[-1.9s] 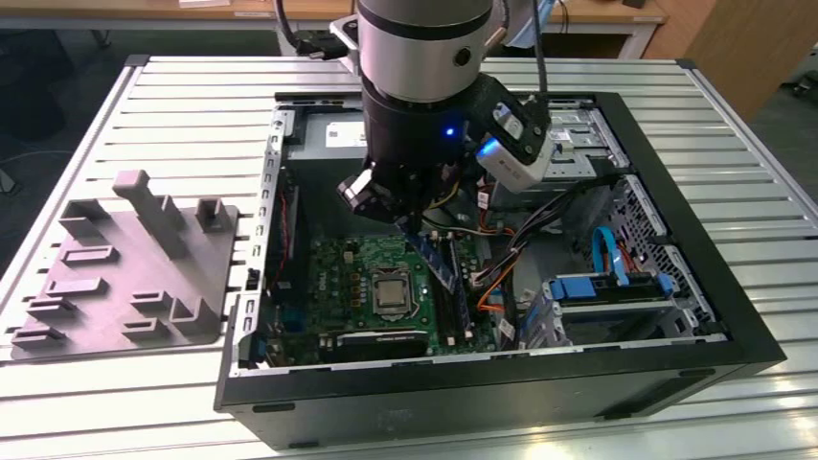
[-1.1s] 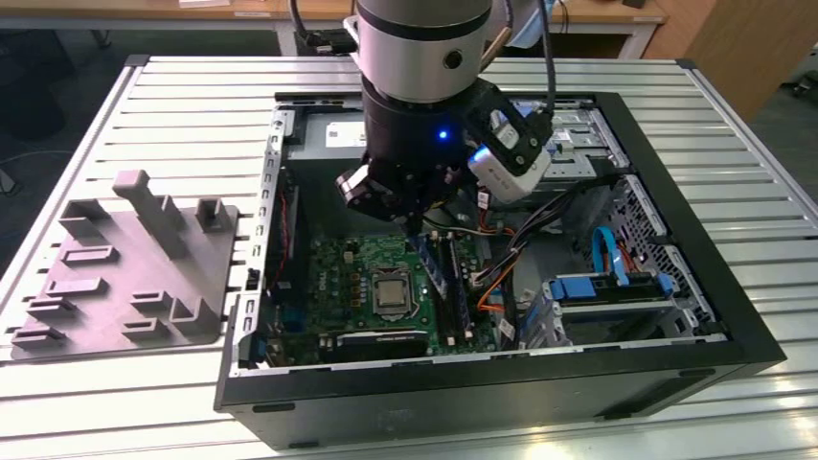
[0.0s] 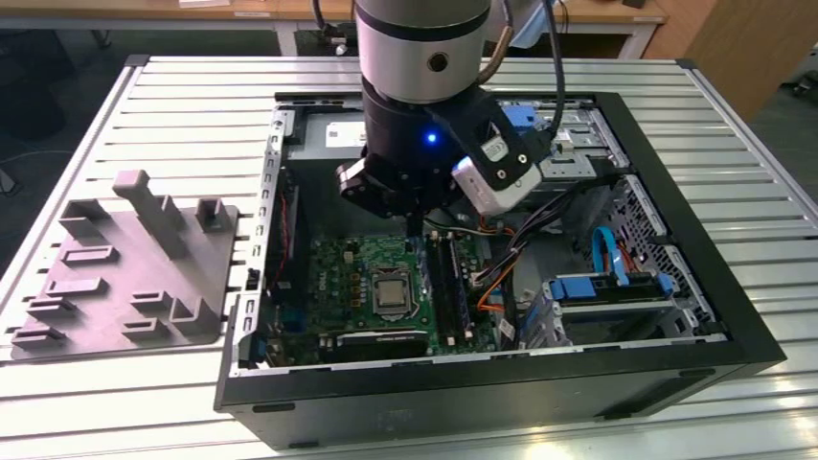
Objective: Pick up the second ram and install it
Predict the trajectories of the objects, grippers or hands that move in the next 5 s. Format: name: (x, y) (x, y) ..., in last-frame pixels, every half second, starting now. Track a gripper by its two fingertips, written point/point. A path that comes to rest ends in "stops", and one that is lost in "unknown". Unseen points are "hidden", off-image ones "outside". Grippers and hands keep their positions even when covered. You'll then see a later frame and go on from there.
dark blue RAM stick: (415, 241) (415, 242) (415, 242) (415, 243) (417, 245) (420, 247) (424, 249) (427, 251) (431, 252) (436, 253) (438, 254)
gripper: (416, 235)/(415, 235) (417, 236)/(416, 236) (417, 236)/(416, 237) (417, 236)/(416, 236) (419, 237)/(417, 238) (422, 241)/(421, 241) (426, 243)/(424, 243) (429, 244)/(428, 244) (432, 246)/(431, 246) (436, 247)/(435, 247) (440, 247)/(438, 247)

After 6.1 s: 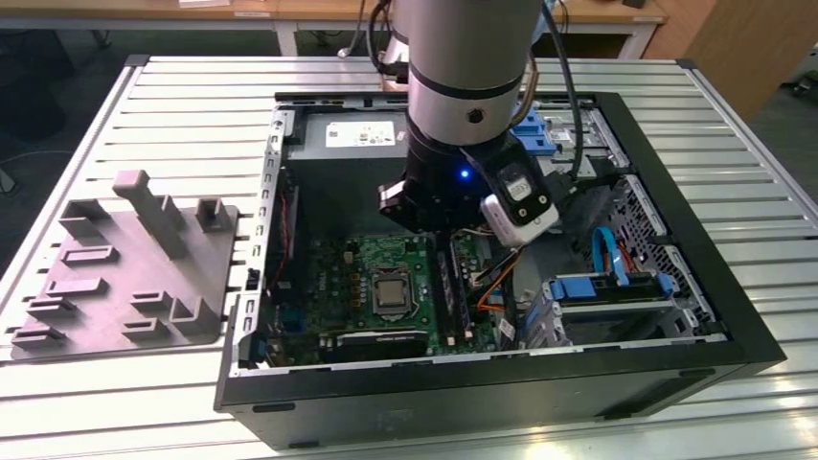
dark blue RAM stick: (444, 256) (444, 258) (444, 260) (444, 263) (444, 265) (444, 268) (444, 271) (443, 273) stops
gripper: (444, 249)/(443, 249) (445, 250)/(443, 250) (444, 252)/(443, 252) (443, 255)/(442, 255) (443, 258)/(441, 259) (443, 260)/(442, 260) (445, 262)/(444, 262) (445, 265)/(444, 265) stops

